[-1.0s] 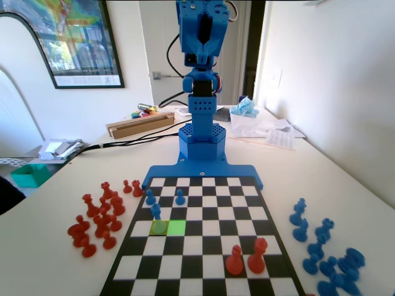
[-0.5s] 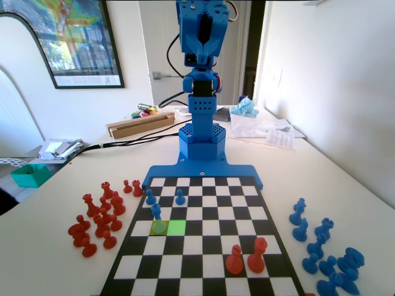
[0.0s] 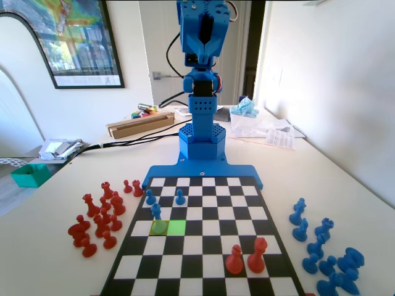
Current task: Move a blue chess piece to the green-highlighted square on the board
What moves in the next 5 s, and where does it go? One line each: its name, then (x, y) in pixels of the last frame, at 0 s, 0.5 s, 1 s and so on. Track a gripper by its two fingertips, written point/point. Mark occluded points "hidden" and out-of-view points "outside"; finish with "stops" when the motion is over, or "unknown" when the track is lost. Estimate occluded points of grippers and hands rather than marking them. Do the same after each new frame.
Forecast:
gripper: (198, 75)/(198, 75) (199, 75)/(199, 75) (199, 62)/(199, 62) (132, 100)/(132, 100) (137, 181)/(143, 184) (146, 208)/(155, 215) (143, 222)/(153, 231) (154, 227)/(165, 234) (156, 227)/(164, 233) (153, 230)/(161, 236) (150, 232)/(152, 234)

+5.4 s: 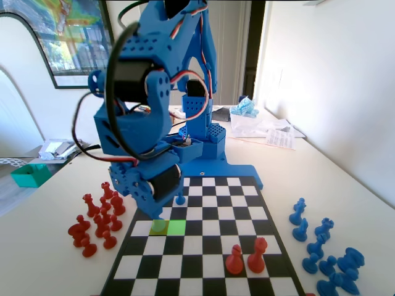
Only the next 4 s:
blue chess piece: (157, 218) (174, 217) stops
gripper: (150, 230)/(152, 231) (171, 228)/(174, 230) (174, 228)/(176, 229) (173, 226)/(182, 230) (174, 174)/(186, 176) (193, 67)/(203, 67) (200, 71)/(200, 71) stops

